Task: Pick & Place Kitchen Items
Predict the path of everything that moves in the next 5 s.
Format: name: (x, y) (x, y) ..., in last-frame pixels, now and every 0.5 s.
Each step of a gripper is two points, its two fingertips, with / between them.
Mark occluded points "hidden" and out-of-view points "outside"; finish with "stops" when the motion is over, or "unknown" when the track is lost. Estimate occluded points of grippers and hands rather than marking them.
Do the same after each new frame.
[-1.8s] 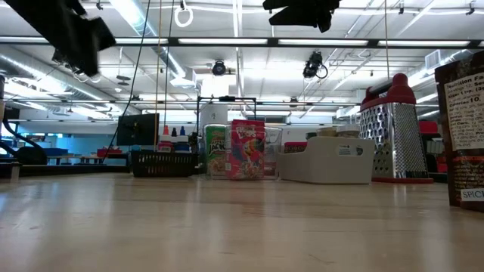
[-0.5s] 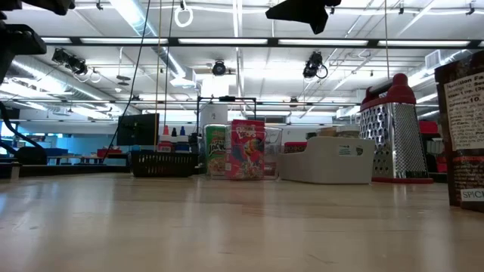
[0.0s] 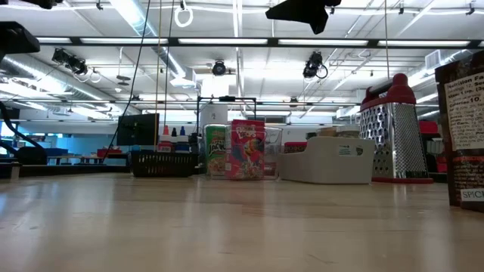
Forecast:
orange spice bottle with black cap: hidden (1, 107) (124, 95) (226, 83) (241, 73) (243, 69) (240, 74) (243, 74) (249, 79) (278, 93) (308, 103)
robot's left gripper: outside outside (120, 114)/(109, 106) (222, 81)/(222, 75) (234, 71)/(233, 66) (236, 68)/(236, 65) (231, 74)/(231, 72) (236, 67)/(237, 64) (235, 68)/(236, 67) (216, 58)/(223, 62) (192, 16)/(201, 14)
robot's right gripper: outside/(267, 16) outside/(266, 15) outside/(266, 13) (312, 48)/(312, 57) (272, 35)/(273, 45) (231, 47)/(237, 57) (236, 78)/(242, 81) (237, 80)/(242, 81) (242, 87)/(248, 89) (268, 100)/(276, 97) (295, 112)/(308, 110)

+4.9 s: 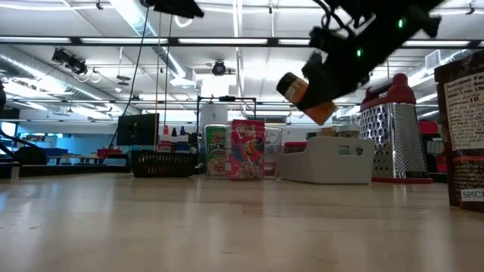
orange spice bottle with black cap: (306, 98) (313, 120) (319, 142) (321, 150) stops
brown spice pouch: (473, 132) (473, 132) (473, 132) (473, 132) (473, 132) (474, 133) (476, 133) (434, 131) (359, 126) (332, 124) (306, 122)
robot's left gripper: (194, 20)/(203, 20) (196, 23)/(205, 22) (196, 25)/(204, 24) (194, 30)/(202, 29) (190, 33)/(199, 32) (191, 33)/(200, 32) (193, 33)/(201, 30) (193, 32)/(201, 31) stops
robot's right gripper: (298, 107)/(310, 103) (299, 127)/(312, 127) (299, 129)/(316, 128) (285, 97)/(299, 96) (309, 25)/(312, 45) (481, 52)/(479, 81) outside/(482, 99) (466, 96)/(465, 101) (304, 87)/(305, 87) (284, 98)/(284, 98) (301, 104)/(301, 104)

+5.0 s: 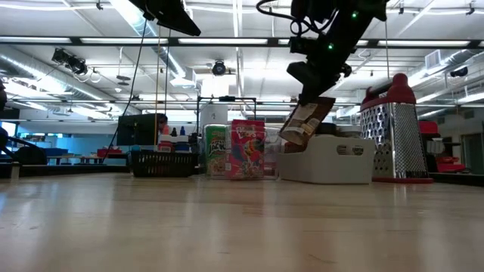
brown spice pouch: (306, 122) (304, 122) (302, 123) (300, 127) (301, 130) (302, 131) (302, 131) (302, 132) (303, 140) (303, 150) (304, 150)
robot's right gripper: (301, 104)/(301, 104) (298, 101)/(298, 101) (295, 101)/(295, 101) (294, 112)/(294, 112) (295, 117)/(295, 117) (291, 116)/(293, 112) (278, 104)/(282, 99) (284, 117)/(284, 116) (289, 143)/(289, 143) (292, 146)/(292, 146) (281, 118)/(281, 118)

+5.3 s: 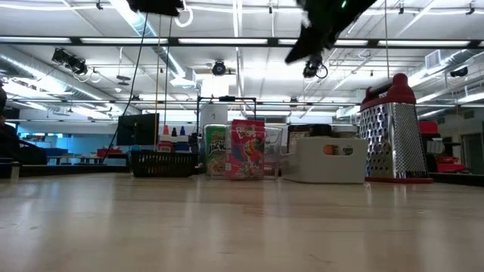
robot's left gripper: (182, 19)/(186, 13) outside (127, 4)/outside (131, 37)/(118, 25) (133, 54)/(120, 42) (134, 61)/(121, 49) (134, 59)/(121, 52) stops
robot's right gripper: (285, 68)/(285, 68) (314, 4)/(313, 4) (361, 18)/(359, 19) (384, 40)/(382, 41) (388, 42)/(386, 44) (385, 57)/(383, 58) (386, 68)/(384, 69) stops

